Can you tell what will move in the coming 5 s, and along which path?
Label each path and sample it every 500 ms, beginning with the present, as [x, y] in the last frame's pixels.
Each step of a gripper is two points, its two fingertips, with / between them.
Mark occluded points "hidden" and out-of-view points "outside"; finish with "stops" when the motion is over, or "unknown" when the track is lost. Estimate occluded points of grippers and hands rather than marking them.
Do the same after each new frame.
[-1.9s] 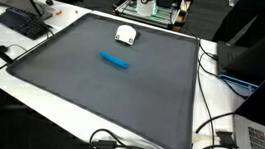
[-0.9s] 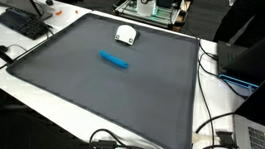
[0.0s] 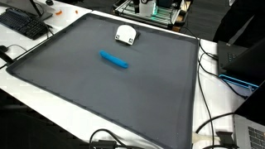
white dough cutter: [125, 34] [125, 34] [125, 34] [125, 34] [125, 34] [125, 34] [125, 35] [123, 35] [122, 34] [125, 25] [131, 20]
gripper: [136, 7]/[137, 13] [135, 18]/[132, 26] [131, 24]/[128, 32] [129, 26]/[126, 34] [129, 28]/[125, 35] [128, 29]/[122, 36] [127, 32]/[123, 37] [125, 35]/[124, 37] [123, 35]/[123, 35] [125, 26]/[124, 26] [136, 19]/[136, 19]

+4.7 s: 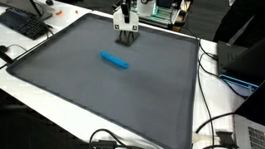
white dough cutter: [126, 21] [134, 19] [141, 17] [140, 17] [140, 18] [133, 32] [123, 46] [118, 56] [118, 60] [118, 61] [119, 62]
gripper: [127, 22]/[127, 23] [139, 18]/[139, 18] [141, 19]/[142, 19] [139, 18]/[140, 18] [139, 19]/[140, 19] [135, 31]/[135, 31] [124, 44]/[125, 45] [120, 54]/[121, 54] [120, 58]/[120, 58] stops

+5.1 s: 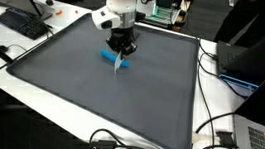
white dough cutter: [119, 62] [120, 60] [121, 59] [121, 57] [113, 54] [112, 54] [114, 55] [116, 55] [119, 55] [120, 55] [118, 55]
gripper: [121, 59]/[121, 59] [123, 59]/[123, 59] [128, 58]/[129, 59] [122, 54]/[123, 54] [114, 51]/[114, 51] [114, 51]/[115, 52] [116, 52]/[116, 52] [116, 53]/[117, 53] [119, 54]/[120, 54] [122, 54]/[123, 54] [120, 53]/[121, 53]

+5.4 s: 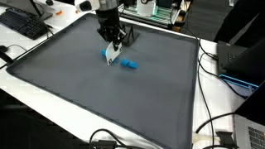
white dough cutter: [113, 52] [108, 51] [109, 52] [109, 53] [111, 54] [113, 55] [113, 55] [107, 51] [103, 48] [104, 48] [106, 49]
gripper: [115, 50]/[116, 50] [109, 48]/[110, 49] [110, 50]/[111, 50] [111, 51]/[112, 51] [112, 52]/[113, 52] [115, 53]/[115, 53] [115, 53]/[115, 53] [109, 49]/[110, 49] [104, 46]/[105, 46] [106, 46]/[107, 46] [108, 47]/[108, 47]

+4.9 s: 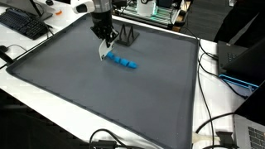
white dough cutter: [106, 48] [107, 50] [107, 50] [108, 49] [109, 46] [112, 36] [119, 27] [124, 26] [125, 27] [125, 29] [124, 31]
gripper: [107, 47]/[108, 47] [108, 48]/[109, 48] [109, 48]/[110, 48] [110, 48]/[111, 48] [110, 45]/[111, 45] [113, 35]/[114, 35] [122, 26]/[122, 26] [127, 26]/[128, 26] [127, 27]/[127, 28] [126, 30]/[126, 30] [125, 32]/[125, 33]

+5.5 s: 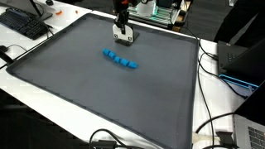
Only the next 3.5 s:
gripper: [124, 34]/[124, 34] [123, 34]/[123, 35] [122, 36]/[122, 36] [122, 36]/[122, 36] [124, 32]/[121, 36] [123, 18]/[118, 27] [118, 8]/[117, 18] [116, 4]/[123, 15]

